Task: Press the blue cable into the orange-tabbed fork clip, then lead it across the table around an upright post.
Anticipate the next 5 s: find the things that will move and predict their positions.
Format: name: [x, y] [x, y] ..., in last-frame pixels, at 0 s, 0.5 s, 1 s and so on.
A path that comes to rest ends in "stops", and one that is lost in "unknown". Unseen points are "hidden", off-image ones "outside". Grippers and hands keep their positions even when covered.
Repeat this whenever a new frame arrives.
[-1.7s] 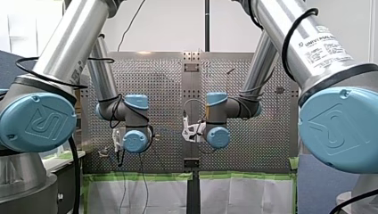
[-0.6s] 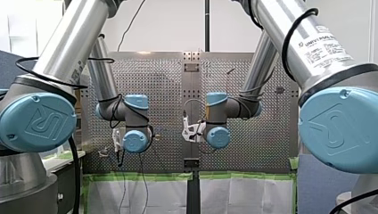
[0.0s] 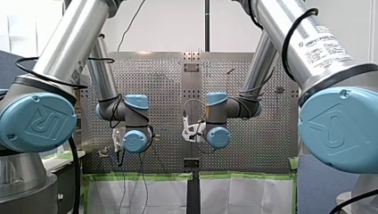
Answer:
blue cable: [142, 166] [141, 166] [140, 166] [139, 166] [133, 167] [133, 167] [132, 167] [132, 169] [135, 172] stops
robot's left gripper: [148, 131] [148, 131] [148, 131] [146, 132] [144, 134] [143, 131] [136, 128] [135, 132] [134, 144] [135, 156] [138, 152]
robot's right gripper: [203, 126] [203, 126] [203, 126] [200, 129] [187, 143] [185, 150] [189, 143] [195, 155] [202, 153] [197, 145] [193, 148]

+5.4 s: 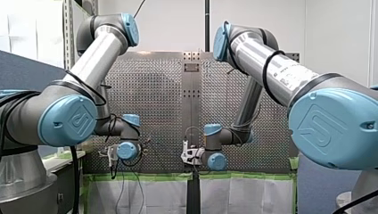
robot's left gripper: [139, 150] [135, 147] [133, 149] [135, 146] [133, 144] [133, 142] [132, 147] [131, 150] [134, 150] [138, 150] [141, 149]
robot's right gripper: [194, 151] [197, 153] [198, 153] [198, 152] [202, 149] [203, 144] stops

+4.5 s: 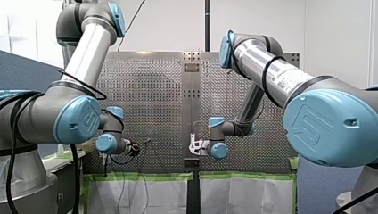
robot's left gripper: [138, 150] [141, 149] [145, 145] [144, 145] [139, 146] [141, 146] [154, 141] [154, 140] [155, 143] stops

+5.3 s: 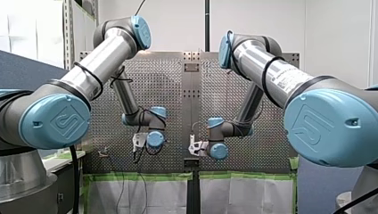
blue cable: [142, 168] [142, 168] [142, 167] [142, 167] [144, 163] [145, 155] [146, 149] [147, 142] [148, 138] stops
robot's left gripper: [158, 141] [157, 140] [158, 140] [158, 142] [162, 136] [168, 122] [170, 104] [171, 79] [173, 67] [178, 58] [184, 53]
robot's right gripper: [203, 146] [203, 146] [203, 146] [203, 145] [205, 134] [203, 119] [203, 100] [206, 77] [210, 63] [219, 56] [228, 54]

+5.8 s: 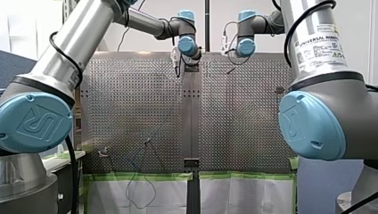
blue cable: [151, 137] [153, 135] [155, 134] [157, 133] [159, 133] [165, 130] [172, 125] [181, 119] [187, 116] [190, 115] [193, 114]
robot's left gripper: [198, 55] [208, 59] [210, 65] [213, 73] [213, 82] [212, 91] [210, 90] stops
robot's right gripper: [239, 51] [248, 51] [252, 54] [256, 66] [258, 76] [257, 86] [257, 112] [263, 129] [266, 133] [273, 142] [277, 146]

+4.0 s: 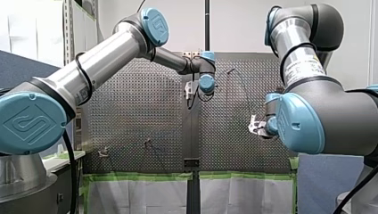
blue cable: [187, 116] [190, 115] [193, 114] [194, 114] [195, 114] stops
robot's right gripper: [266, 133] [273, 142] [277, 146] [282, 153] [283, 153] [282, 155] [281, 161] stops

